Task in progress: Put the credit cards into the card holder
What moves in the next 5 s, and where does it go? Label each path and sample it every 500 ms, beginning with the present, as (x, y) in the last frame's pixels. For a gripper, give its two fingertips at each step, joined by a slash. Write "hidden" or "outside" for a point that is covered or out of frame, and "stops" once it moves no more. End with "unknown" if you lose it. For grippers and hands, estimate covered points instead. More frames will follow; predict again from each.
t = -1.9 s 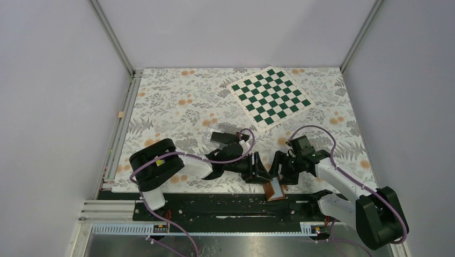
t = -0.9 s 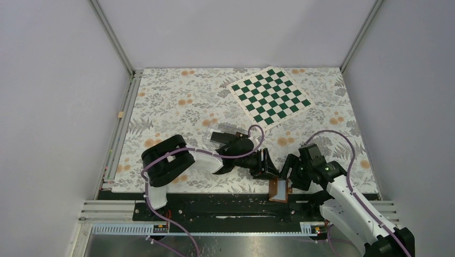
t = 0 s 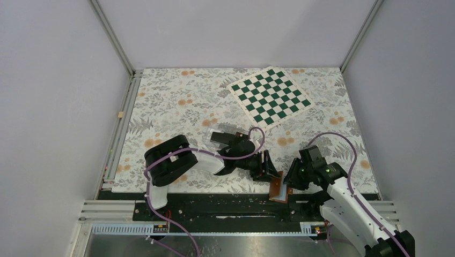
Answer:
brown leather card holder: (279, 188) (280, 188) (281, 189) (281, 189) (280, 189) (279, 188) (273, 186) (258, 181) (253, 179) (255, 180) (257, 181)
clear plastic box with dark cards: (228, 136) (228, 136) (228, 136) (228, 136) (228, 136) (228, 136) (226, 135) (218, 133) stops
robot's left gripper: (273, 180)/(280, 177) (277, 181)/(283, 179) (280, 184)/(285, 182) (278, 186)/(283, 185) (270, 184)/(277, 182) (270, 186)/(278, 184) (265, 185)/(271, 183) (243, 168)/(247, 167) (240, 176)/(245, 175) (251, 180)/(256, 179) (252, 181)/(257, 181)
robot's right gripper: (283, 182)/(288, 185) (288, 186)/(295, 189) (293, 184)/(299, 188) (290, 184)/(297, 187) (284, 183)/(291, 186) (283, 184)/(290, 187) (275, 184)/(280, 186) (255, 172)/(260, 174) (254, 173)/(259, 175) (261, 178)/(267, 180) (269, 179)/(275, 180)

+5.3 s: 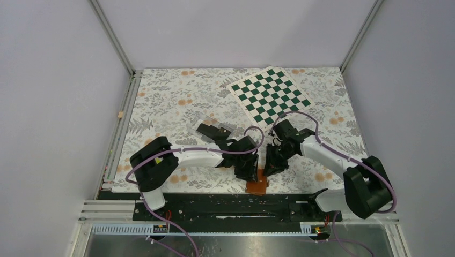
robot's left gripper: (251, 181)/(257, 181) (257, 182)/(264, 182) (262, 182)/(268, 182) (266, 182)/(269, 182) (263, 181)/(268, 181) (264, 182)/(268, 182) (267, 182)/(267, 182) (259, 180)/(259, 180) (253, 178)/(253, 178) (253, 178)/(256, 178) (256, 177)/(259, 177)
robot's right gripper: (264, 174)/(266, 175) (260, 176)/(261, 176) (260, 177)/(261, 177) (261, 177)/(261, 177) (260, 177)/(261, 177) (258, 177)/(258, 178) stops

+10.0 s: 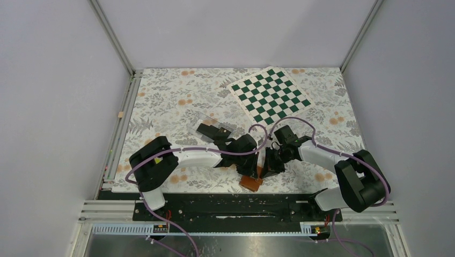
robot's left gripper: (257, 177)/(257, 177) (255, 176)/(255, 176) (254, 174)/(254, 174) (254, 171)/(254, 171) (254, 171)/(255, 172) (251, 171)/(252, 171) (253, 173)/(253, 173) (252, 173)/(254, 173) (252, 174)/(253, 174) (251, 175)/(251, 175) (248, 173)/(249, 173)

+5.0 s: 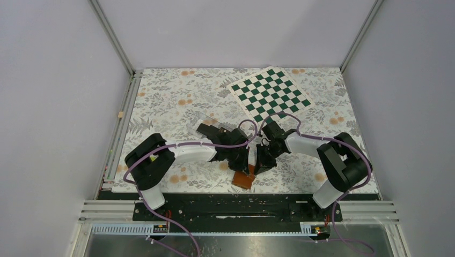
robot's left gripper: (248, 173)/(248, 173) (247, 173)/(248, 173) (246, 173)/(246, 173) (243, 174)/(245, 174) (234, 168)/(243, 169) (230, 174)/(241, 174) stops
robot's right gripper: (255, 173)/(255, 173) (255, 173)/(255, 173) (249, 172)/(249, 172) (247, 176)/(247, 176) (246, 176)/(246, 176) (245, 175)/(245, 175) (244, 175)/(244, 175) (244, 176)/(244, 176) stops

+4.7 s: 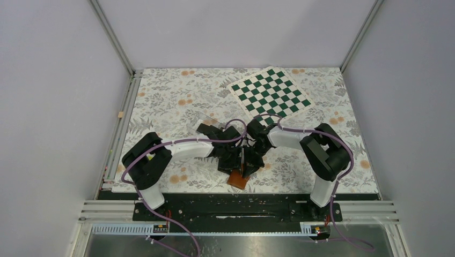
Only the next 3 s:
robot's left gripper: (231, 175)/(241, 174) (236, 175)/(245, 174) (234, 173)/(248, 172) (215, 161)/(233, 158) (169, 134)/(187, 128) (148, 137)/(167, 130) (152, 126)/(172, 122)
robot's right gripper: (244, 177)/(244, 177) (247, 180)/(247, 180) (249, 179)/(249, 179) (242, 170)/(242, 170) (270, 133)/(286, 135) (300, 139)/(320, 141) (301, 124)/(320, 128)

